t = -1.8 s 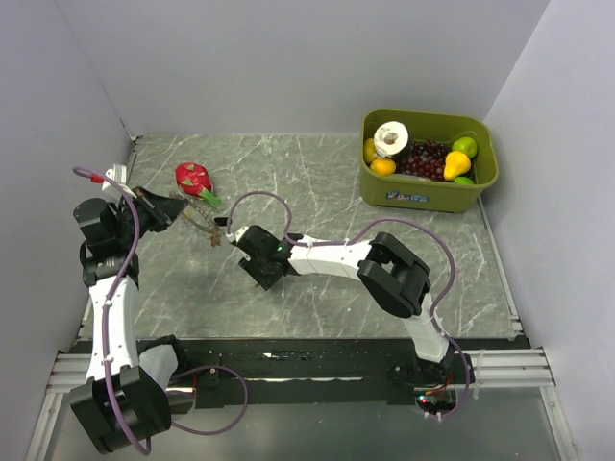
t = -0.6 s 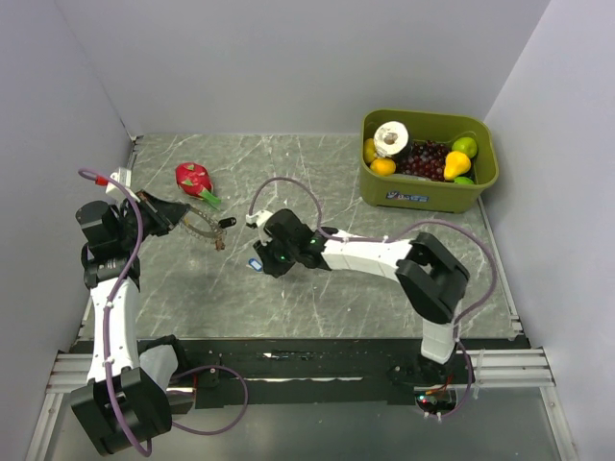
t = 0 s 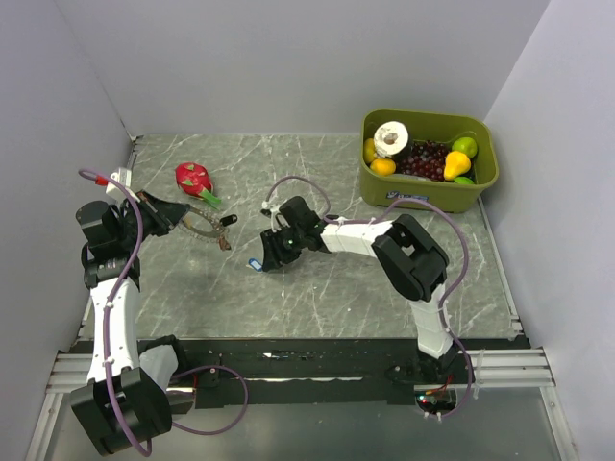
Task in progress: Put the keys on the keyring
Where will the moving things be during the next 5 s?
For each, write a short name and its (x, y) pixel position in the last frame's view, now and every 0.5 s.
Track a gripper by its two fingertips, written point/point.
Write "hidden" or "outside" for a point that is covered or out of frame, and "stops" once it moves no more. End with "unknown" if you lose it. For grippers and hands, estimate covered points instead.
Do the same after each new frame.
large metal keyring with tags: (203, 223) (203, 222) (203, 222) (215, 224) (242, 228) (236, 225) (226, 225) (233, 234) (242, 235) (252, 238) (267, 247)
key with blue tag: (257, 264) (257, 265) (263, 267) (283, 272) (294, 277) (292, 278) (292, 276) (293, 277) (303, 271) (312, 264) (309, 256)
robot's left gripper: (188, 205)/(188, 205) (188, 205)/(188, 205) (188, 205)/(188, 205) (203, 206)/(203, 206) (224, 206)/(224, 206) (220, 207)/(220, 207) (219, 208)/(219, 208) (219, 208)/(219, 208) (219, 209)/(219, 209) (247, 224)/(247, 224) (262, 237)/(262, 237)
robot's right gripper: (263, 270)/(272, 265) (260, 268)/(265, 266) (264, 270)/(264, 270) (283, 246)/(283, 246) (294, 245)/(299, 242) (292, 282)/(304, 277) (296, 284)/(303, 282) (299, 282)/(299, 282) (305, 270)/(305, 270) (315, 257)/(315, 257) (321, 256)/(321, 256)

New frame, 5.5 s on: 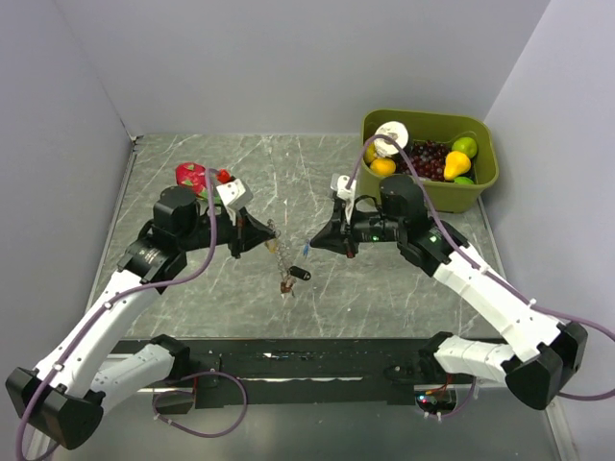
key with blue tag: (307, 249) (302, 248) (299, 248) (296, 249) (296, 251) (295, 251) (291, 252) (288, 252) (290, 249) (294, 245) (295, 243)
robot's left gripper: (274, 233)/(274, 233) (283, 235)/(283, 235) (286, 237)/(286, 237) (287, 239)/(287, 239) (289, 240)/(289, 240) (289, 241)/(289, 241) (286, 243)/(286, 243) (284, 244)/(284, 244) (285, 240)/(285, 240) stops
robot's right gripper: (310, 242)/(310, 242) (305, 241)/(305, 241) (300, 241)/(300, 241) (295, 244)/(295, 244) (293, 243)/(293, 243) (293, 241)/(293, 241) (292, 242)/(292, 242) (291, 244)/(291, 244) (294, 243)/(294, 243) (297, 240)/(297, 240) (298, 238)/(298, 238)

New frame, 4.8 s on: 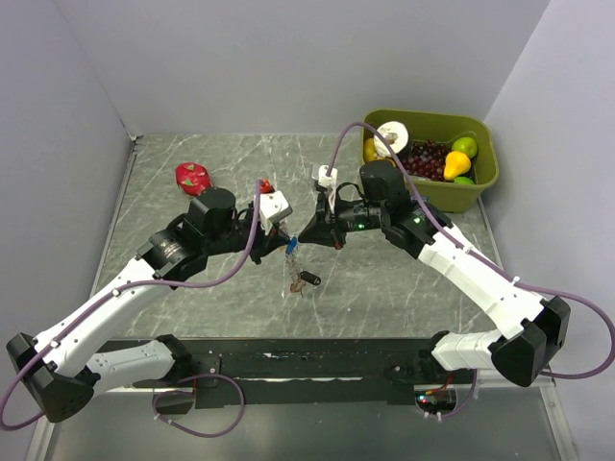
large metal keyring with tags: (291, 258) (290, 259) (288, 257) (292, 259) (293, 260) (292, 260) (293, 260) (298, 261) (307, 261) stops
key with blue tag: (292, 245) (301, 240) (305, 242) (299, 247) (297, 250) (295, 249) (294, 249) (296, 250) hidden hidden (314, 251)
robot's left gripper: (289, 239)/(289, 239) (287, 238)/(287, 238) (287, 238)/(287, 238) (292, 240)/(292, 240) (292, 241)/(292, 241) (292, 243)/(292, 243) (290, 242)/(290, 242) (294, 241)/(294, 241) (305, 241)/(305, 241) (311, 240)/(311, 240) (311, 239)/(311, 239)
robot's right gripper: (298, 238)/(298, 238) (307, 235)/(307, 235) (309, 236)/(309, 236) (302, 242)/(302, 242) (298, 245)/(298, 245) (297, 244)/(297, 244) (298, 244)/(298, 244) (302, 252)/(304, 239) (312, 253)/(316, 220) (313, 244)/(314, 235) (313, 243)/(313, 243)

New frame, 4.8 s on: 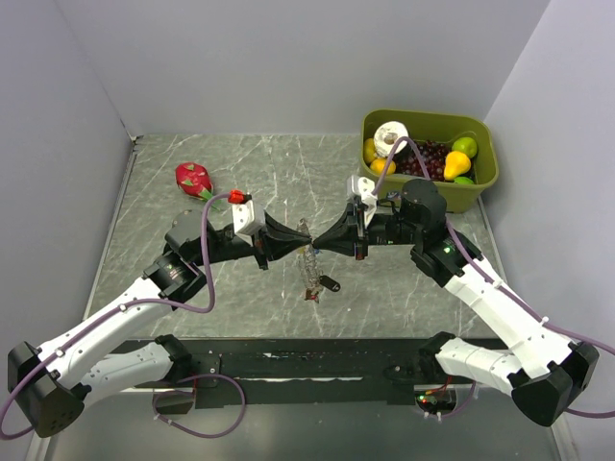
key with blue tag: (314, 251) (314, 252) (315, 257) (316, 260) (316, 264) (316, 263) (317, 261) (309, 255) stops
robot's left gripper: (311, 239)/(311, 239) (311, 239)/(311, 239) (311, 242)/(311, 242) (300, 242)/(303, 255) (308, 239)/(311, 261) (313, 240)/(315, 252) (315, 247)/(315, 247) (305, 246)/(305, 246) (299, 238)/(299, 238) stops
robot's right gripper: (313, 242)/(313, 242) (312, 243)/(312, 242) (312, 245)/(312, 245) (313, 249)/(313, 249) (314, 254)/(314, 254) (314, 254)/(314, 254) (314, 252)/(314, 252) (318, 248)/(326, 218) (314, 252)/(314, 226) (308, 244)/(307, 228) (304, 238)/(304, 238)

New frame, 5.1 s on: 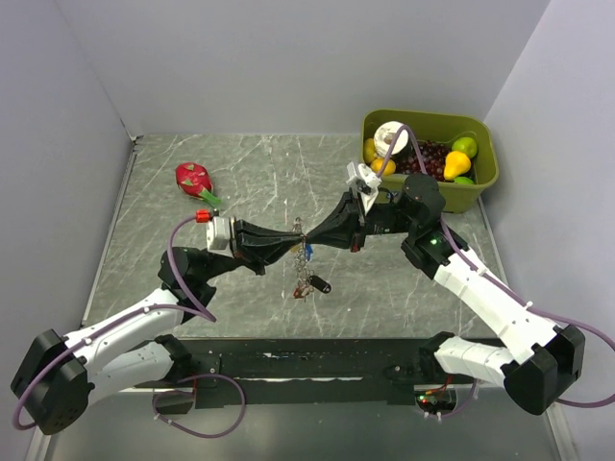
large metal keyring with tags: (302, 257) (301, 259) (314, 261) (310, 266) (309, 269) (312, 266) (311, 266) (314, 259) (313, 256) stops
key with blue tag: (308, 251) (308, 250) (321, 254) (319, 260) (319, 260) (319, 260) (317, 255) (315, 243) stops
robot's left gripper: (303, 237)/(303, 237) (305, 217)/(309, 235) (306, 210)/(310, 239) (311, 236)/(312, 250) (315, 249)/(315, 249) (314, 246)/(314, 249) (313, 245)/(313, 245) (309, 239)/(309, 239) (311, 231)/(311, 231) stops
robot's right gripper: (304, 238)/(304, 238) (305, 236)/(305, 236) (316, 243)/(316, 243) (314, 249)/(314, 249) (314, 249)/(314, 249) (315, 249)/(315, 249) (315, 248)/(316, 240) (323, 243)/(327, 221) (319, 243)/(322, 220) (316, 234)/(317, 227) (317, 234)/(317, 233)

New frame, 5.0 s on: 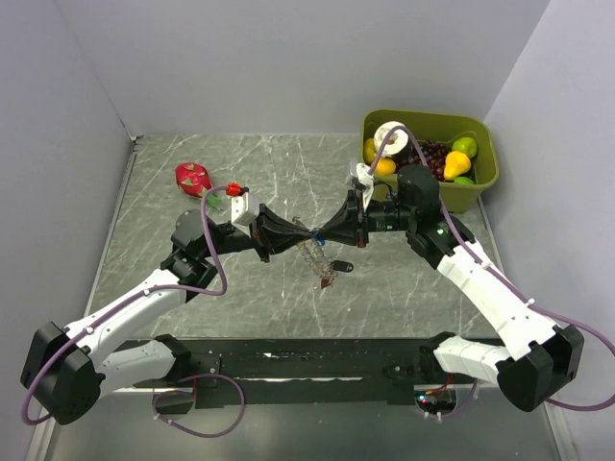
large metal keyring with tags: (313, 252) (313, 253) (313, 255) (309, 264) (309, 259) (313, 264) (317, 262) (315, 266) (311, 263) stops
key with blue tag: (319, 239) (318, 244) (319, 245) (317, 256) (316, 253) (320, 252) (321, 252) (321, 255) (319, 255) (319, 252) (314, 251)
robot's left gripper: (312, 233)/(312, 233) (312, 235)/(312, 235) (312, 235)/(312, 235) (312, 243)/(312, 243) (313, 243)/(313, 243) (314, 237)/(314, 241) (306, 208)/(309, 235) (311, 228)/(312, 242) (315, 239)/(315, 245) (315, 241)/(316, 243) (311, 242)/(311, 242)
robot's right gripper: (317, 234)/(317, 233) (317, 241)/(317, 241) (321, 252)/(325, 234) (322, 244)/(325, 224) (316, 240)/(316, 236) (316, 237)/(316, 237) (316, 238)/(316, 238) (315, 242)/(315, 242) (314, 241)/(314, 241) (315, 240)/(315, 240) (319, 241)/(323, 223)

